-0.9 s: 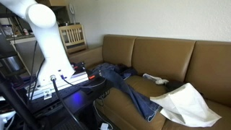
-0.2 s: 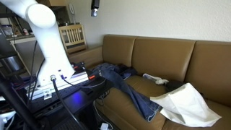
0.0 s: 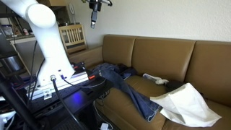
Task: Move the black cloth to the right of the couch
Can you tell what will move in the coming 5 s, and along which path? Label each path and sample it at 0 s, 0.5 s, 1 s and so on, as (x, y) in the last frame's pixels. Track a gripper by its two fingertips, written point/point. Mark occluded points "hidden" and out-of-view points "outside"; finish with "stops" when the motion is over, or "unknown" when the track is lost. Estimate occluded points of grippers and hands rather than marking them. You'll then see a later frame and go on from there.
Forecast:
gripper: (93, 28)/(93, 26) (98, 36)/(98, 34) (106, 39)/(106, 38) (109, 51)/(109, 48) (109, 52)/(109, 49) (111, 58)/(108, 55) (121, 61)/(118, 58) (121, 61)/(118, 59) (124, 68)/(120, 66) (127, 70)/(124, 68) (129, 71)/(127, 69)

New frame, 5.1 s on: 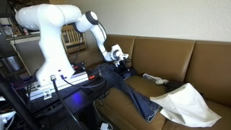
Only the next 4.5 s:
black cloth: (127, 70) (127, 70) (128, 70) (132, 69) (140, 67) (145, 70) (162, 72) (177, 75) (179, 80) (179, 80)
gripper: (129, 71)/(127, 69) (129, 72)/(128, 72) (129, 70)/(129, 70) (140, 63)/(140, 63) (149, 56)/(149, 56) (157, 56)/(157, 56) (179, 49)/(179, 49) (195, 54)/(195, 54) (190, 65)/(197, 63) (186, 56)/(199, 52)

